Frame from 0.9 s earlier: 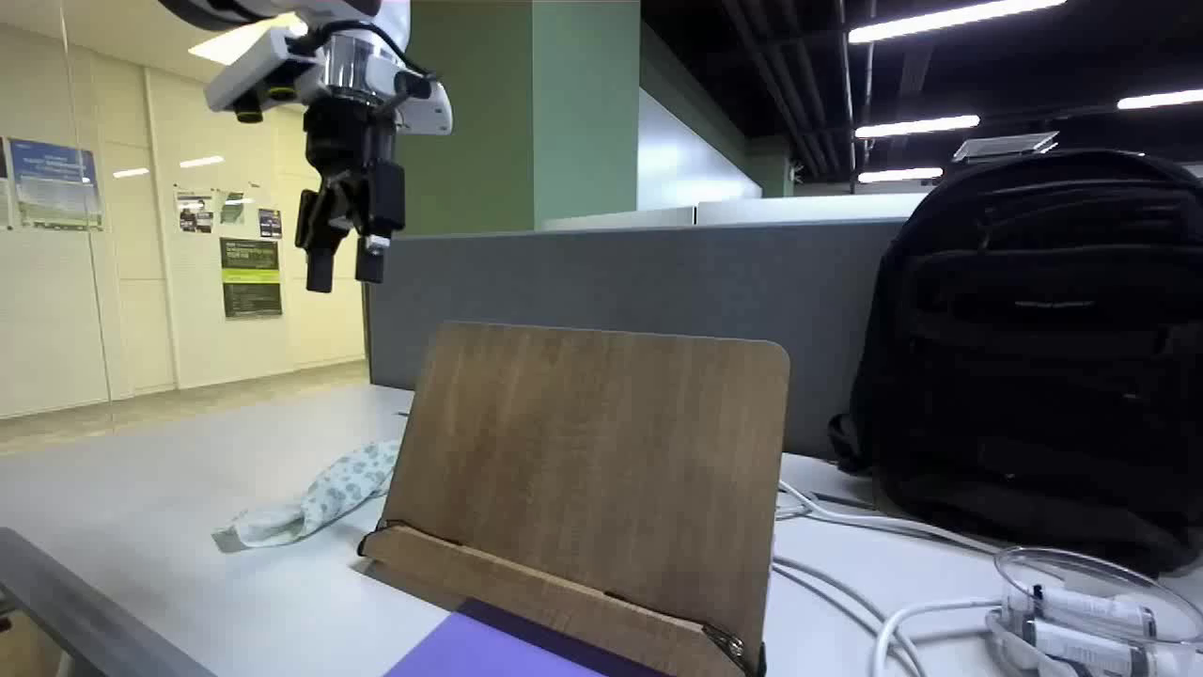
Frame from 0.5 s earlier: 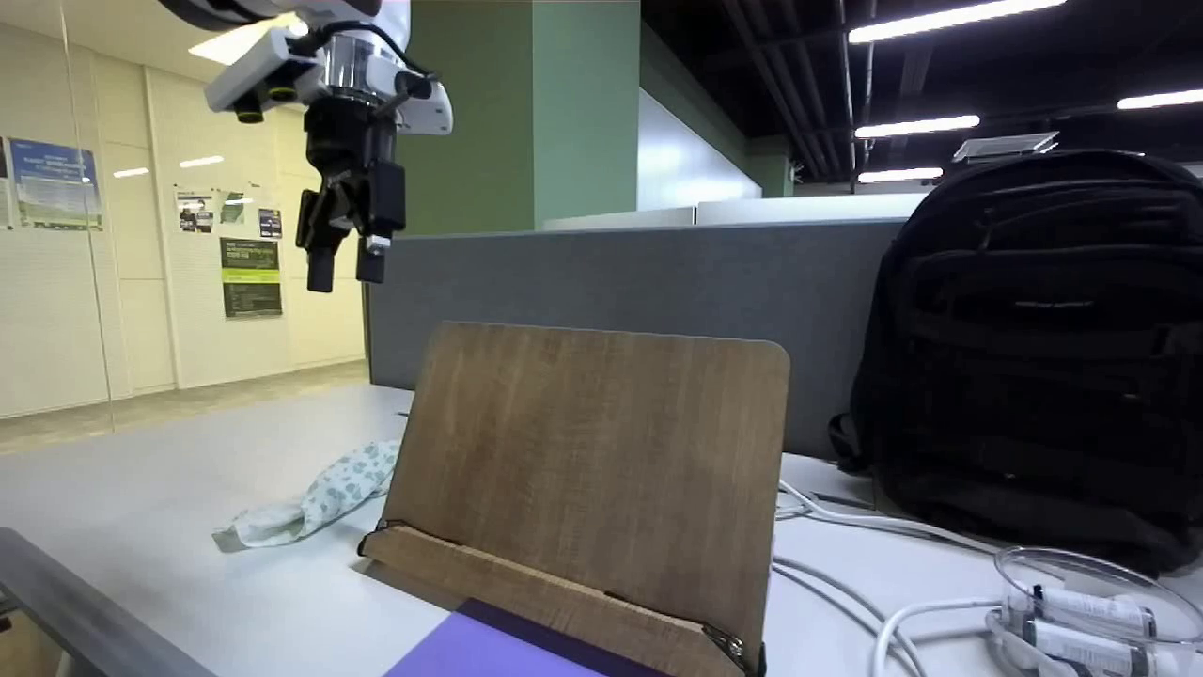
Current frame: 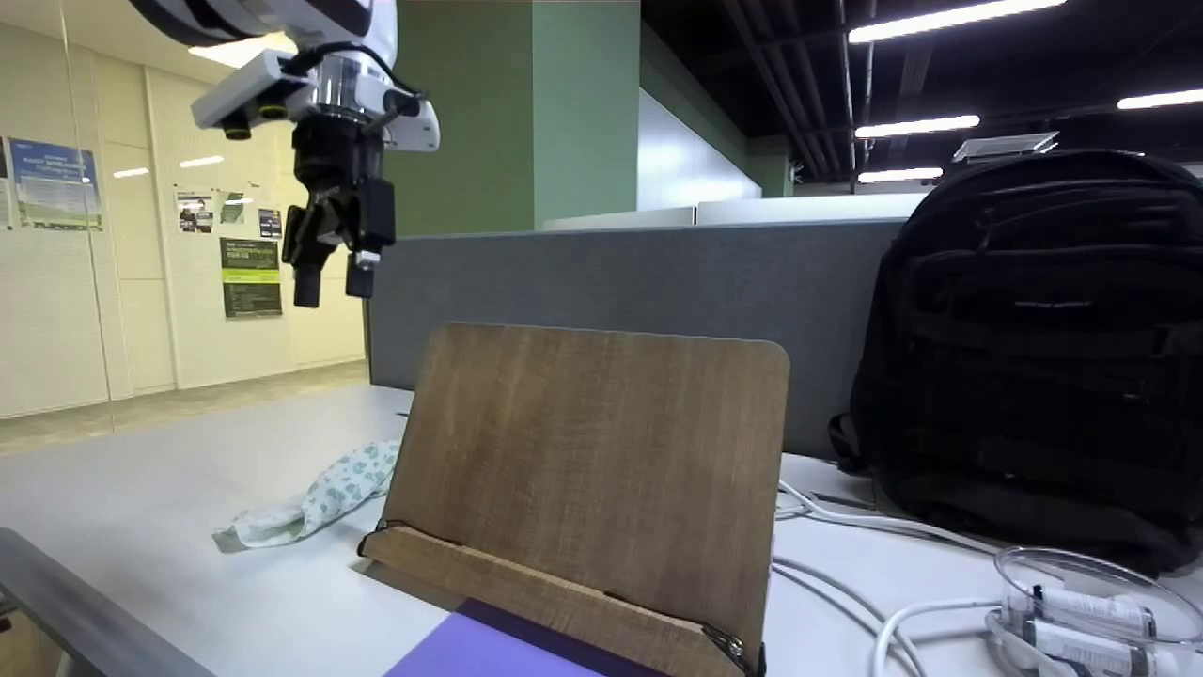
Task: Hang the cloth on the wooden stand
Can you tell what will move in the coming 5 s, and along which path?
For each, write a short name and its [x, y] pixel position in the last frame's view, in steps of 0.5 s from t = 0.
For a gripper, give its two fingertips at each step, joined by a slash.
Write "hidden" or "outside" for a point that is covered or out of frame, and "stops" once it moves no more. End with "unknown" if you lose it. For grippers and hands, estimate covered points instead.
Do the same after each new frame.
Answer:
white cloth with green pattern: [342, 489] [342, 489] [342, 489] [342, 489] [342, 489] [342, 489] [352, 471] [367, 443] [381, 415] [446, 324] [499, 268]
gripper: [360, 297]/[310, 306] [311, 374]/[264, 377] [295, 440]/[252, 437] [305, 485]/[260, 476] [321, 501]/[274, 494] [321, 516]/[293, 512] [307, 518]/[305, 517] [322, 482]/[321, 482] [359, 379]/[358, 379] [436, 248]/[435, 248] [487, 161]/[487, 161]

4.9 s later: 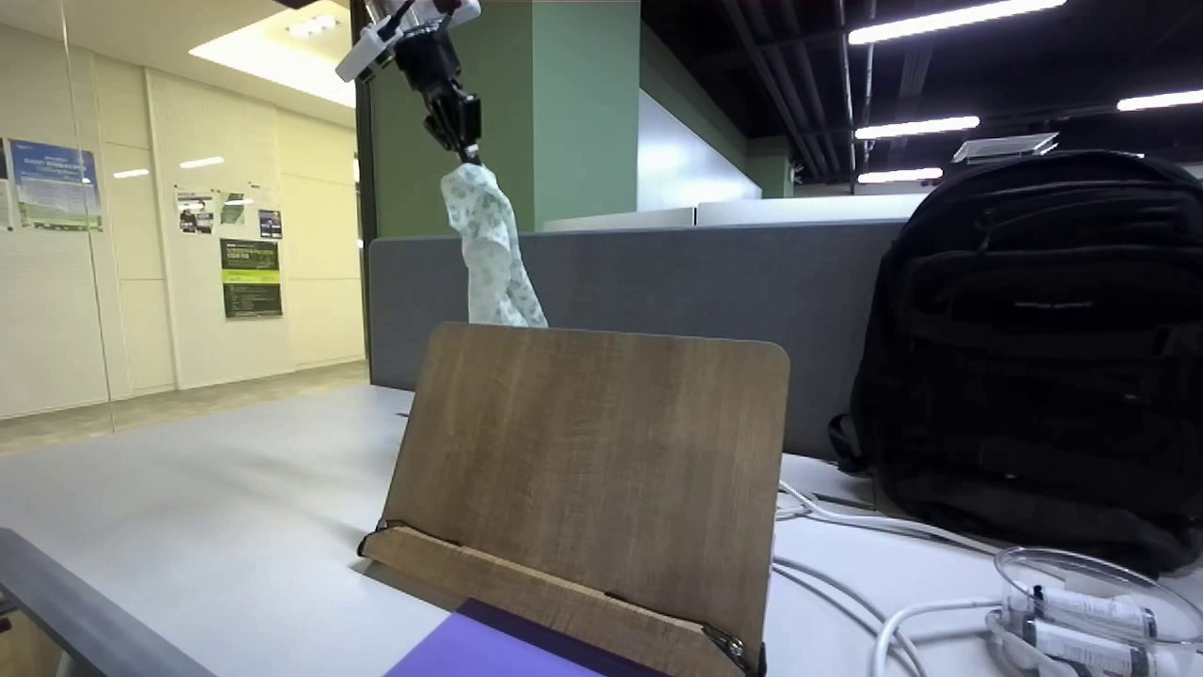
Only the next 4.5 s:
white cloth with green pattern: [500, 276] [495, 246] [482, 262] [474, 276] [489, 270] [538, 249] [527, 278] [514, 353] [515, 390] [521, 401]
gripper: [477, 175]/[477, 175] [499, 130]/[498, 130] [499, 120]/[499, 120] [470, 170]/[470, 171] [484, 162]/[484, 162] [524, 126]/[524, 127] [498, 186]/[497, 187] [470, 235]/[469, 236] [455, 244]/[450, 264] unknown

